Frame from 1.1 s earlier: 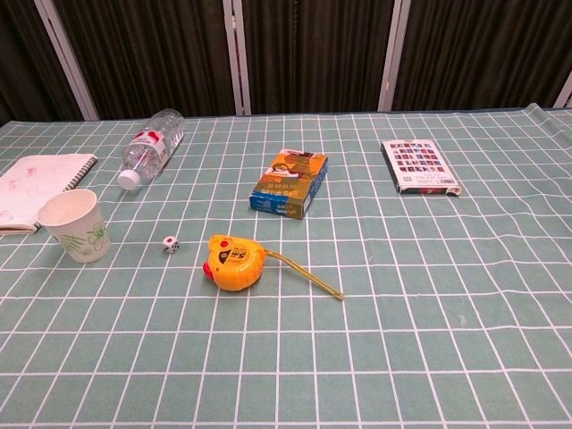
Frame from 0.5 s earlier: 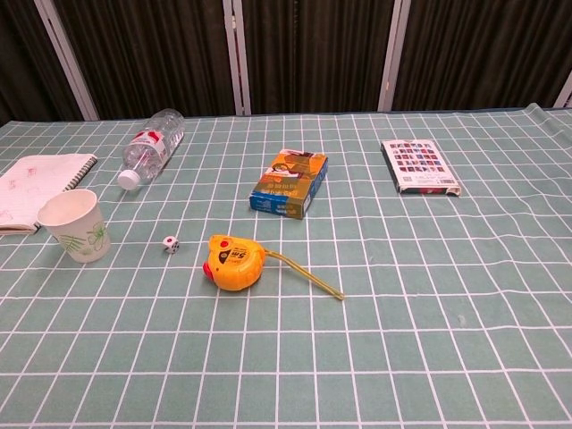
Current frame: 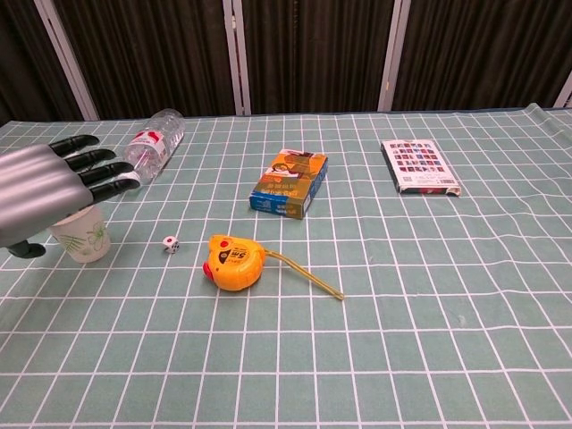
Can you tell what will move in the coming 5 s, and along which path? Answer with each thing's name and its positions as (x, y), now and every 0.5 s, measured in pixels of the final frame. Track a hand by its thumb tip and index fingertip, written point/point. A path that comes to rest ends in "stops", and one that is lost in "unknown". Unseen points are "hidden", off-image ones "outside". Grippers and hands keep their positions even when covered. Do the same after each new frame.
white paper cup with flower print: (77, 225) (77, 225) (77, 223) (78, 220) (96, 234) (118, 240) (111, 249) (106, 254) (105, 247) (119, 203) (146, 171)
five-fingered robot hand: (42, 251)/(137, 184) (52, 248)/(145, 196) (62, 241)/(109, 208) (65, 239)/(88, 198) (84, 256)/(105, 208) (90, 277)/(140, 189) (97, 277)/(174, 194) (104, 287)/(170, 224) (107, 271)/(138, 231) (127, 208)/(135, 167) (138, 161)/(135, 131)

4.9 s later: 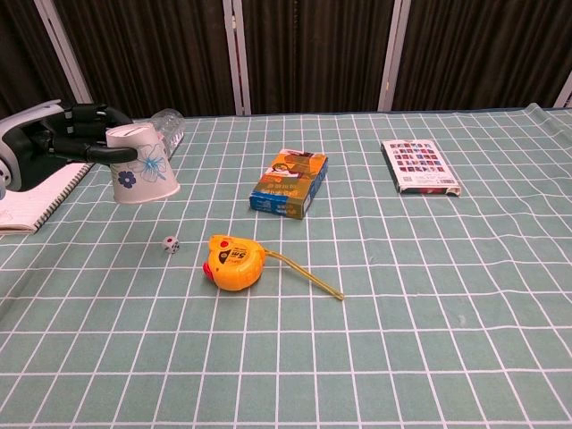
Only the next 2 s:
white paper cup with flower print: (142, 164) (160, 196) (168, 220) (167, 226) (166, 227)
five-fingered robot hand: (134, 155)/(130, 124) (155, 187)/(153, 157) (162, 206)/(165, 162) (111, 185)/(112, 106) outside

